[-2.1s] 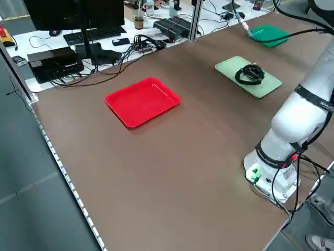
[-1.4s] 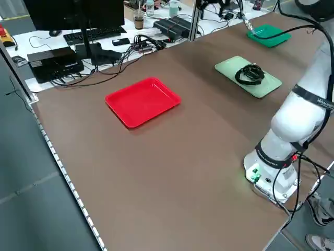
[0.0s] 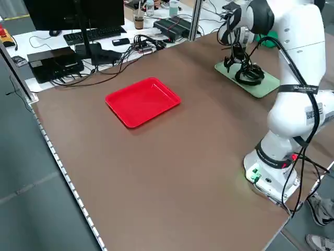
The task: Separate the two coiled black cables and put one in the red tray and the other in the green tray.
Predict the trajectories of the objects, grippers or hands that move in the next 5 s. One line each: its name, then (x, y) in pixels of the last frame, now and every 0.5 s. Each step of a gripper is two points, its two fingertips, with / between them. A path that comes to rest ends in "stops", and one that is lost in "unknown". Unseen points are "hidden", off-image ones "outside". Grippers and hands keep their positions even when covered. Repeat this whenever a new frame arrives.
large coiled black cable: (249, 76) (248, 76) (246, 75) (244, 72) (244, 68) (247, 61) (254, 52) (264, 40) (274, 28) (273, 24) (273, 25)
small coiled black cable: (253, 71) (252, 71) (251, 70) (246, 67) (245, 62) (247, 54) (254, 44) (264, 34) (275, 24) stops
black robot gripper: (228, 72)/(244, 71) (231, 75)/(242, 73) (233, 76)/(240, 75) (233, 73)/(239, 72) (235, 66)/(240, 65) (239, 55)/(243, 54) (247, 44)/(251, 43) (257, 34)/(262, 33) (268, 23)/(273, 22) stops

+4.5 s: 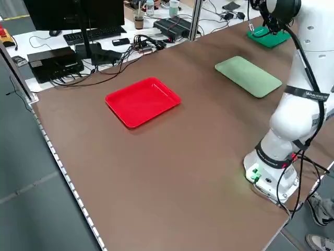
large coiled black cable: (273, 24) (273, 25) (273, 27) (273, 26) (273, 23) (273, 19) (266, 20) (259, 22) (231, 36) (199, 53) (167, 70)
small coiled black cable: (274, 23) (274, 24) (274, 25) (273, 25) (273, 22) (273, 20) (267, 20) (260, 21) (262, 26) (265, 31) (269, 37)
black robot gripper: (268, 22)/(272, 21) (267, 23)/(273, 22) (267, 24)/(274, 23) (266, 24)/(274, 23) (266, 20)/(273, 19) (267, 17)/(273, 16) (258, 15)/(264, 14) (250, 13)/(254, 12) (221, 27)/(226, 26) (188, 44)/(192, 43) (154, 61)/(159, 60)

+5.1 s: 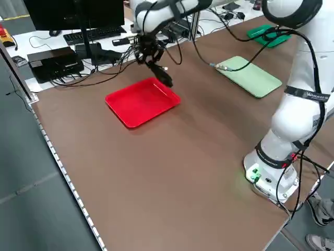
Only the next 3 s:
large coiled black cable: (160, 74) (154, 84) (149, 94) (144, 101) stops
black robot gripper: (148, 64)/(152, 63) (136, 70)/(146, 68) (124, 75)/(139, 72) (114, 79)/(134, 76) outside outside outside

